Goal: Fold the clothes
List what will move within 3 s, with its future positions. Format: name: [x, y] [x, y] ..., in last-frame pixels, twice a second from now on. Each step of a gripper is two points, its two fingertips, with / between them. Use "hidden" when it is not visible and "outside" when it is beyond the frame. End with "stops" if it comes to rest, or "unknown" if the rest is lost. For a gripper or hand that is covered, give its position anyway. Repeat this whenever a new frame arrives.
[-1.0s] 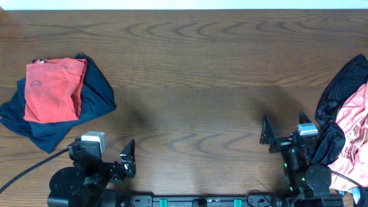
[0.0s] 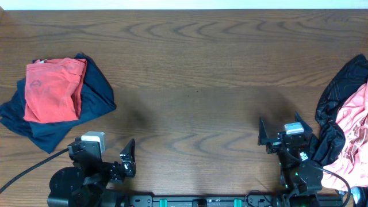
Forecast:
robot's left gripper: [101, 137]/[134, 140] [101, 137]/[134, 140] [99, 140]/[130, 139] [101, 122]/[131, 119] [97, 119]/[127, 115] stops

